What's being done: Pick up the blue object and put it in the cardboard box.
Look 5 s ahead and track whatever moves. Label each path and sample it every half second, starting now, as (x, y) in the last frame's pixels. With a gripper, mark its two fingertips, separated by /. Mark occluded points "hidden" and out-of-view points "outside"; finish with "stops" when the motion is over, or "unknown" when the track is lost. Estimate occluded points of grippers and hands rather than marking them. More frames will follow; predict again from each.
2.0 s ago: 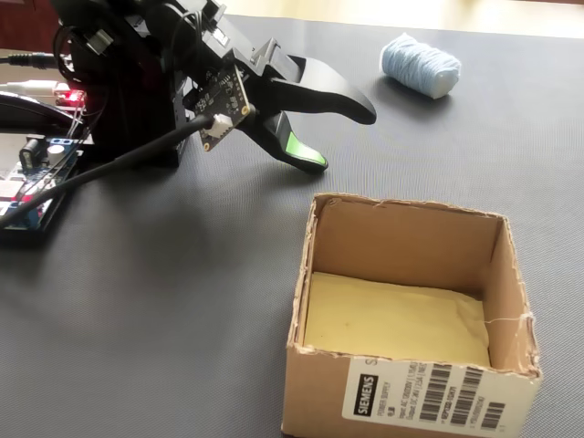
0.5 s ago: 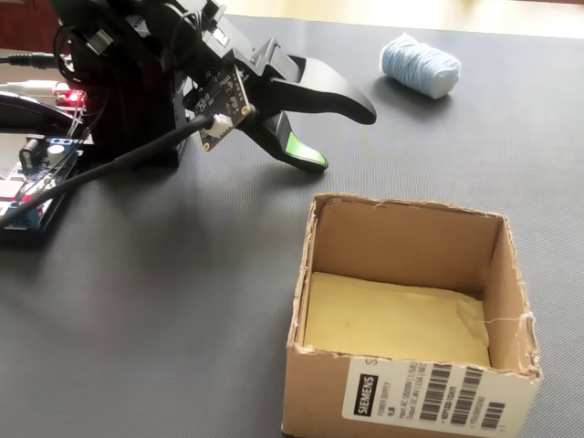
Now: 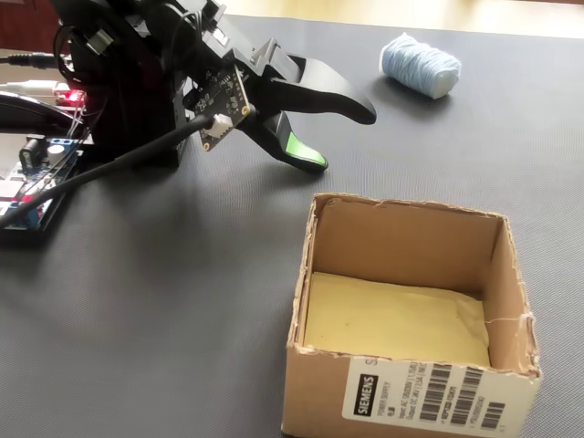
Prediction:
light blue yarn spool: (421, 67) (421, 67) (421, 67) (421, 67) (421, 67) (421, 67) (421, 67) (422, 67) (424, 67) (434, 64) (433, 64)
black robot gripper: (325, 167)/(372, 120) (325, 167)/(372, 120) (325, 167)/(372, 120) (317, 148)/(360, 97) (310, 129)/(348, 74) (302, 110)/(336, 51) (342, 68)/(382, 12) (366, 71)/(412, 23) (385, 86)/(437, 48) (401, 86)/(455, 52) (409, 86)/(452, 59)

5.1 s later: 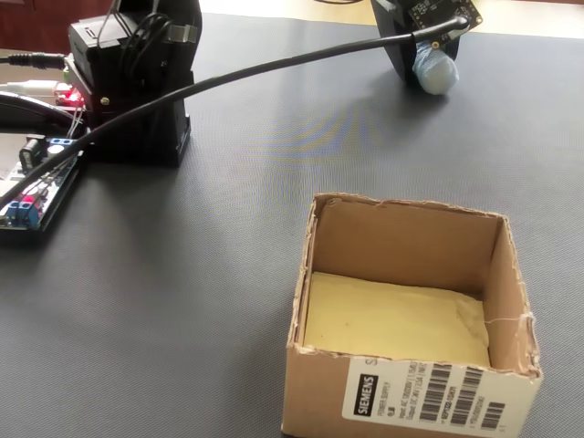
light blue yarn spool: (433, 64) (415, 63) (397, 61) (403, 63) (430, 86) (426, 154) (397, 242) (381, 296) stops
black robot gripper: (410, 86)/(451, 60) (397, 85)/(439, 56) (386, 85)/(428, 51) (387, 91)/(433, 56) (404, 125)/(452, 93) (424, 153)/(471, 122) (442, 169)/(488, 134) (435, 169)/(481, 128) (390, 146)/(437, 96) (351, 139)/(398, 85) (327, 153)/(373, 102)

